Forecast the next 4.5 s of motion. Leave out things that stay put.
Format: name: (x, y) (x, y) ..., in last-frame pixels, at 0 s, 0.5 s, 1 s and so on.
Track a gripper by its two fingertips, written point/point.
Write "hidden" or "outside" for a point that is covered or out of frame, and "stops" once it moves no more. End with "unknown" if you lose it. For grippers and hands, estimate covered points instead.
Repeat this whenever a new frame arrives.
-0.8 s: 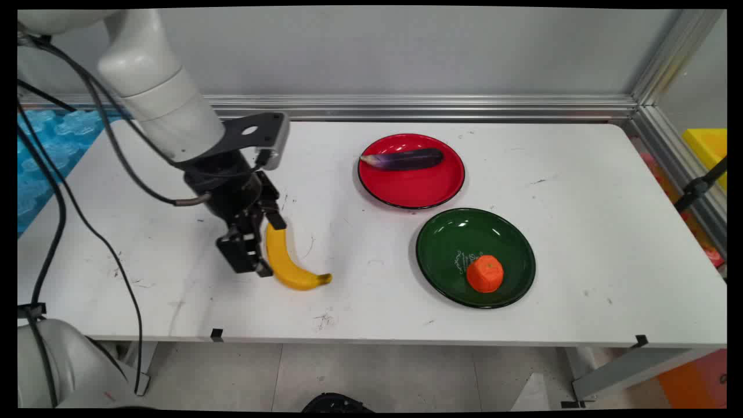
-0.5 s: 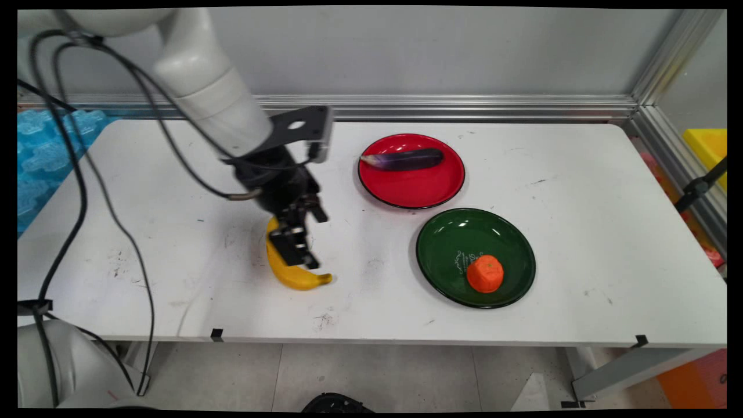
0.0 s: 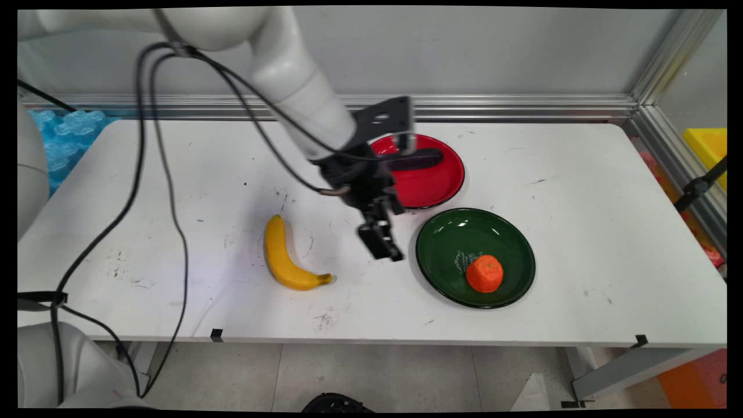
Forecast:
orange carrot piece: (485, 274) (485, 274) (485, 274) (485, 274) (485, 274) (486, 274) (489, 249) (469, 223) (445, 197) (421, 171)
robot gripper: (398, 258)/(398, 210) (449, 268)/(448, 220) (471, 279)/(470, 232) (484, 288)/(482, 241) (487, 291)/(485, 248) (490, 287)/(487, 257) (493, 261)/(489, 232) (472, 235)/(469, 207) (448, 209)/(446, 182) (423, 183)/(423, 157)

